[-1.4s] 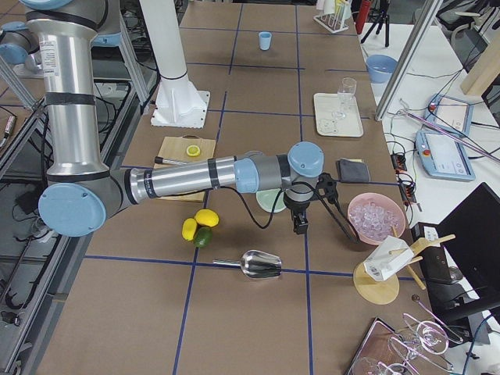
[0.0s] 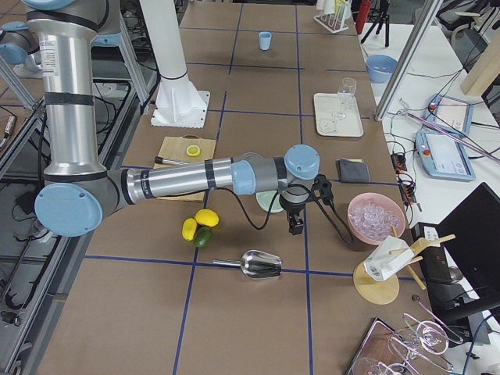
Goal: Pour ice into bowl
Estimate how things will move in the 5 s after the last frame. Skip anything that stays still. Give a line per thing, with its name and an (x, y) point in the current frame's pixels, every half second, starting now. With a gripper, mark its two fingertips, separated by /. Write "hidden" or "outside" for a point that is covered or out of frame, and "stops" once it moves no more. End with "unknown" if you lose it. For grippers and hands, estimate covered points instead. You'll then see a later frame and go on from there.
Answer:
light green bowl: (273, 199) (273, 199) (273, 199) (273, 199) (273, 199) (273, 199) (275, 195) (277, 187) (285, 155) (278, 128) (270, 100)
robot's right gripper: (284, 205)/(292, 230) (278, 205)/(286, 228) (277, 193)/(283, 214) (277, 194)/(278, 214) (273, 197)/(274, 216) (273, 205)/(273, 219) (272, 211)/(272, 215) (275, 198)/(275, 199) (281, 164)/(280, 165) (276, 131)/(276, 132) (263, 104)/(263, 104)

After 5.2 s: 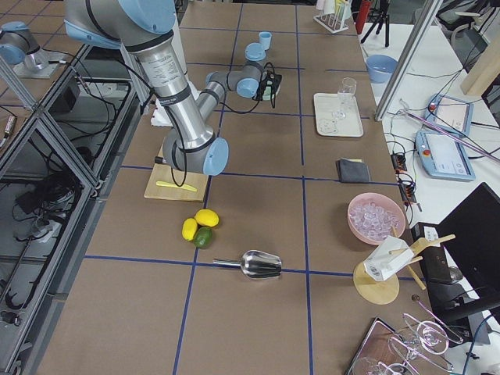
robot's left gripper: outside outside outside outside outside outside/(274, 3) (269, 1)/(265, 5) outside/(266, 5) (268, 11)/(267, 16) (266, 19)/(265, 24) (262, 26)/(261, 32)
robot's right gripper: (261, 99)/(261, 99) (261, 98)/(260, 99) (260, 99)/(259, 100) (262, 94)/(258, 101) (274, 86)/(265, 100) (275, 100)/(267, 117) (272, 110)/(264, 127) (267, 119)/(260, 137) (267, 119)/(260, 137) stops

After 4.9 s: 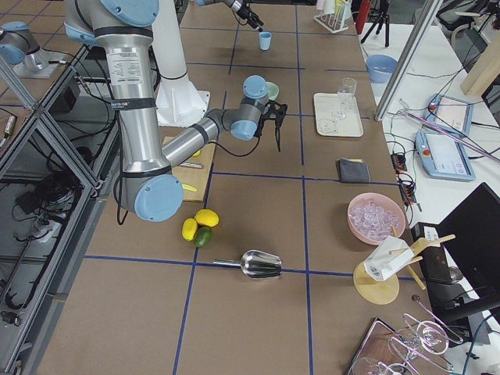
robot's left gripper: (263, 25)/(262, 30) (259, 30)/(258, 37) (259, 33)/(258, 41) (260, 36)/(260, 43) (262, 35)/(261, 43) (262, 37)/(262, 45) (265, 34)/(266, 42) (267, 36)/(267, 44) (268, 37)/(269, 44) (272, 36)/(273, 42) (277, 44)/(276, 51)

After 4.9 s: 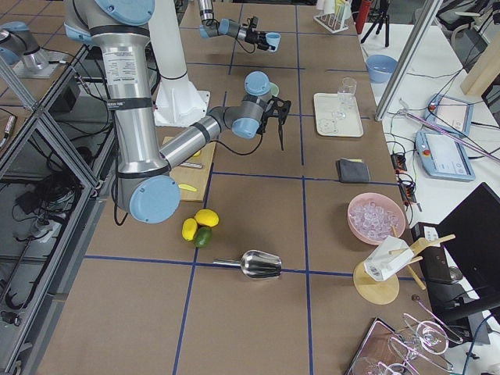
light blue cup: (273, 41) (274, 46) (274, 50) (273, 58) (270, 67) (269, 68) (267, 70) (267, 68) (267, 60) (268, 52) (268, 45)
robot's left gripper: (276, 41)/(275, 48) (280, 51)/(277, 59) (281, 49)/(278, 60) (279, 58)/(276, 69) (279, 61)/(275, 72) (278, 61)/(275, 69) (275, 66)/(272, 71) (273, 67)/(271, 70) (276, 57)/(273, 64) (276, 46)/(272, 58) (275, 41)/(272, 51)
robot's right gripper: (270, 112)/(263, 131) (271, 114)/(264, 132) (272, 114)/(264, 133) (272, 114)/(264, 133) (271, 116)/(264, 135) (271, 117)/(263, 135) (271, 120)/(264, 139) (272, 122)/(264, 140) (274, 122)/(265, 140) (275, 121)/(267, 140) (277, 119)/(269, 138)

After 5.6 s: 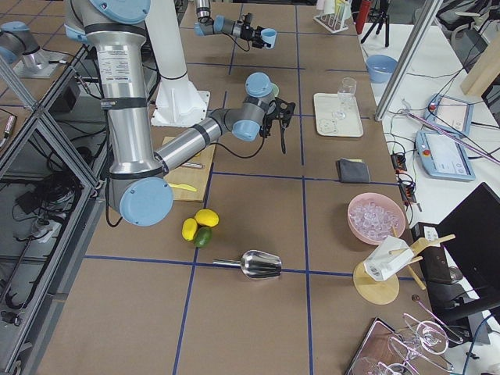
robot's left gripper: (273, 37)/(271, 45) (272, 36)/(271, 43) (271, 36)/(270, 42) (272, 35)/(271, 42) (272, 38)/(272, 44) (272, 40)/(272, 46) (272, 41)/(271, 47) (271, 42)/(270, 49) (269, 40)/(268, 48) (265, 34)/(262, 43) (255, 33)/(250, 41)

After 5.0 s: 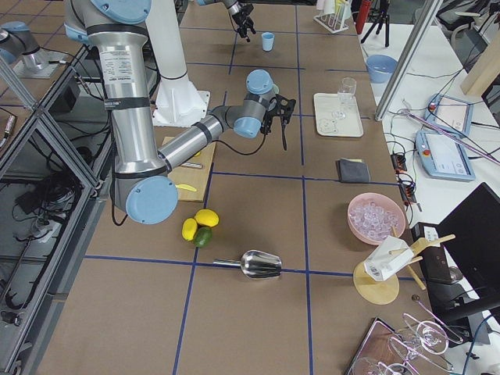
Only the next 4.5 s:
light green bowl: (266, 92) (266, 92) (266, 92) (266, 92) (267, 91) (267, 90) (268, 89) (269, 109) (269, 139) (268, 167)
robot's left gripper: (255, 33)/(250, 40) (258, 24)/(251, 32) (266, 11)/(259, 19) (275, 5)/(268, 13) (276, 5)/(269, 12) (276, 5)/(269, 12) (276, 4)/(269, 12) (275, 2)/(269, 10) outside/(278, 5) outside/(281, 4)
robot's right gripper: (276, 111)/(269, 130) (275, 99)/(268, 117) (261, 88)/(255, 103) (264, 85)/(259, 98) (267, 92)/(262, 104) (264, 100)/(262, 105) (263, 98)/(263, 99) (267, 107)/(267, 108) (272, 142)/(272, 143) (268, 182)/(268, 183)

